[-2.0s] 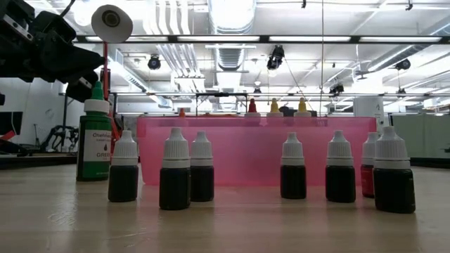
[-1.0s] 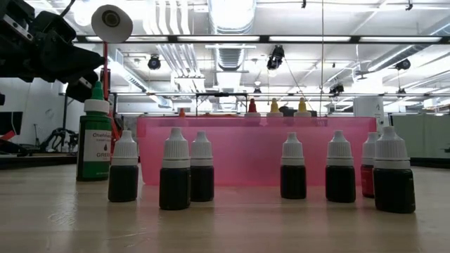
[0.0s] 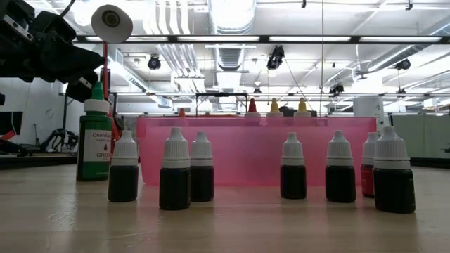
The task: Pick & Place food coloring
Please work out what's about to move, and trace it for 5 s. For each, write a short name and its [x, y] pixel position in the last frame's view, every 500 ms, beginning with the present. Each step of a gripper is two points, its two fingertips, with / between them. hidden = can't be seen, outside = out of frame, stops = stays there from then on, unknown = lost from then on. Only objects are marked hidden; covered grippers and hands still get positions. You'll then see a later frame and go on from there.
robot's right gripper: outside outside outside [449, 4]/[424, 33] outside outside outside outside outside outside outside

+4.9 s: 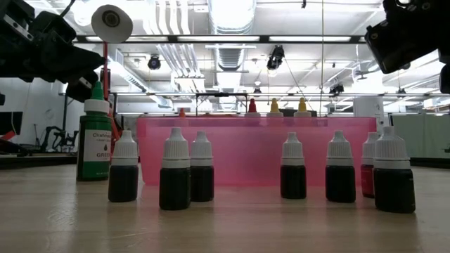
small dark green food coloring bottle with white cap: hidden hidden hidden hidden hidden hidden hidden hidden hidden [266, 89] [255, 115]
robot's right gripper: outside outside outside outside outside outside outside outside [288, 28]/[285, 36] [272, 84]/[267, 88] [262, 114]/[257, 114]

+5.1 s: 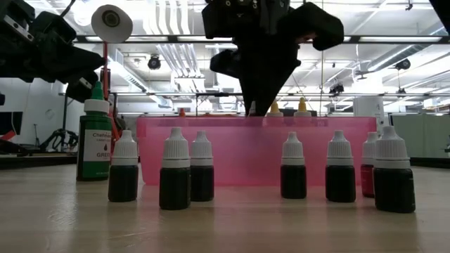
small dark green food coloring bottle with white cap: [252, 121] [252, 135] [251, 149] [250, 162] stops
robot's right gripper: [261, 115]/[255, 115] [251, 135]/[244, 135] [248, 154]/[242, 153] [251, 154]/[245, 153] [254, 154]/[247, 154] [253, 154]/[243, 153] [255, 149]/[241, 149] [256, 116]/[241, 117] [315, 5]/[290, 21] outside outside

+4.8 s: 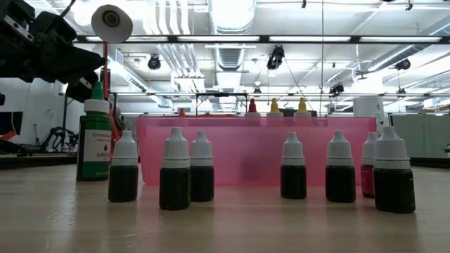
robot's right gripper: outside outside outside outside outside outside outside outside outside [321, 47]/[315, 51] [308, 77]/[302, 79]

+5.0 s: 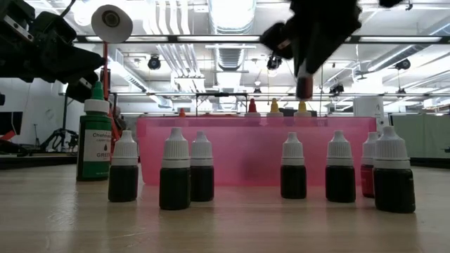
small red food coloring bottle with white cap: [305, 80] [293, 100] [281, 120] [277, 122] [275, 120] [273, 117] [276, 122] [278, 126] [269, 143] [265, 153] [262, 154]
robot's right gripper: [308, 72]/[303, 75] [279, 95]/[273, 96] [285, 113]/[279, 114] [283, 124]/[277, 124] [278, 118]/[273, 119] [278, 113]/[272, 114] [274, 120]/[268, 120] [285, 120]/[277, 119] [277, 132]/[268, 130] [272, 143]/[264, 142] [268, 146]/[260, 144]

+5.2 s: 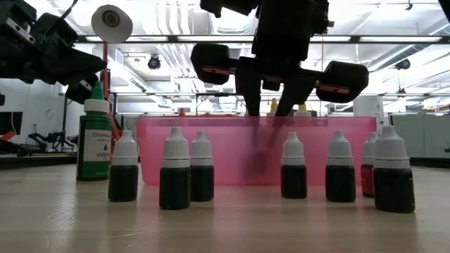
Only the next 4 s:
small red food coloring bottle with white cap: [261, 155] [262, 157] [261, 157] [261, 160] [262, 164] stops
robot's right gripper: [268, 145]/[259, 144] [270, 148]/[261, 146] [268, 147]/[259, 146] [272, 148]/[255, 145] [271, 145]/[252, 141] [279, 112]/[260, 109] [302, 54]/[284, 58] [361, 3]/[330, 14] [404, 26]/[365, 38]

